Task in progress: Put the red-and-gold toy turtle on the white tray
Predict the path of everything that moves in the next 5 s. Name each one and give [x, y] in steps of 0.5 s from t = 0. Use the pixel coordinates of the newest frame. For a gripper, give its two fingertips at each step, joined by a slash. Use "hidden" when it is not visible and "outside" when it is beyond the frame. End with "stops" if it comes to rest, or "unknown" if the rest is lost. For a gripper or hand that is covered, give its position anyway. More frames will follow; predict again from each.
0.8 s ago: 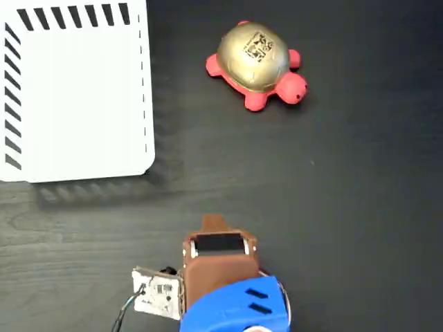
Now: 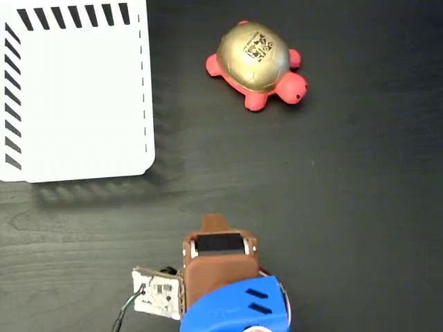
red-and-gold toy turtle: [256, 64] [256, 64] [256, 64] [256, 64] [256, 64] [256, 64] [256, 64] [256, 64] [258, 63] [262, 60] [267, 36]
brown robot gripper: [216, 216]/[210, 216] [217, 150]/[209, 149] [217, 83]/[208, 81] [225, 30]/[213, 33] [256, 35]/[227, 63] [265, 37]/[210, 76] [273, 40]/[216, 79] [276, 42]/[222, 81] [277, 42]/[227, 79] [281, 40]/[236, 75] [286, 16]/[244, 50]

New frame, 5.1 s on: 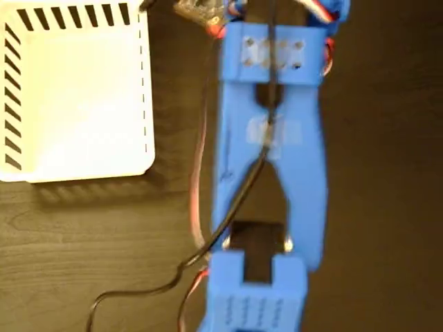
red-and-gold toy turtle: [269, 24] [128, 19] [74, 41] [80, 52] [85, 64] [84, 72] [82, 76] stops
brown robot gripper: [288, 4]/[245, 38] [142, 2]/[107, 37] [84, 14]/[55, 61] [90, 25]/[61, 72] [96, 37]/[67, 84] [97, 38]/[63, 93] [90, 37]/[56, 92] [93, 57]/[69, 96] [153, 136]/[140, 147] [192, 197]/[184, 197] [202, 214]/[195, 214]

